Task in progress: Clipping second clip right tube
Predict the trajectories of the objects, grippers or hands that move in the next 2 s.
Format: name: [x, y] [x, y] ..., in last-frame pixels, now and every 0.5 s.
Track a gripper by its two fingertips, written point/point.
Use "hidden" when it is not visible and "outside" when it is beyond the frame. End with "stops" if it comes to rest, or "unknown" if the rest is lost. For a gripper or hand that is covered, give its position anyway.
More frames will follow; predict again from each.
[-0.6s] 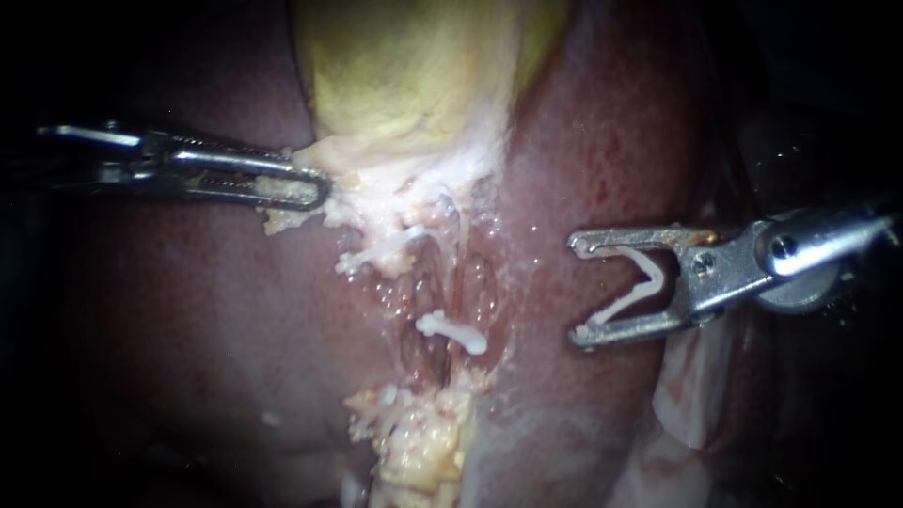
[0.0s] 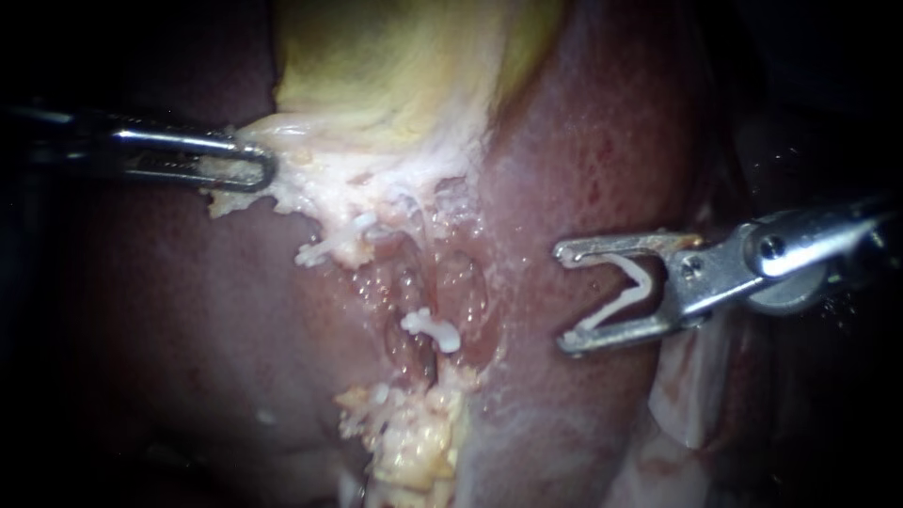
white open surgical clip: [612, 292] [526, 310] [467, 292] [443, 306] [437, 330]
right gripper: [555, 251]/[560, 343] [480, 282]/[471, 354] [429, 267]/[404, 329] [404, 278]/[389, 346] [395, 305]/[385, 374]

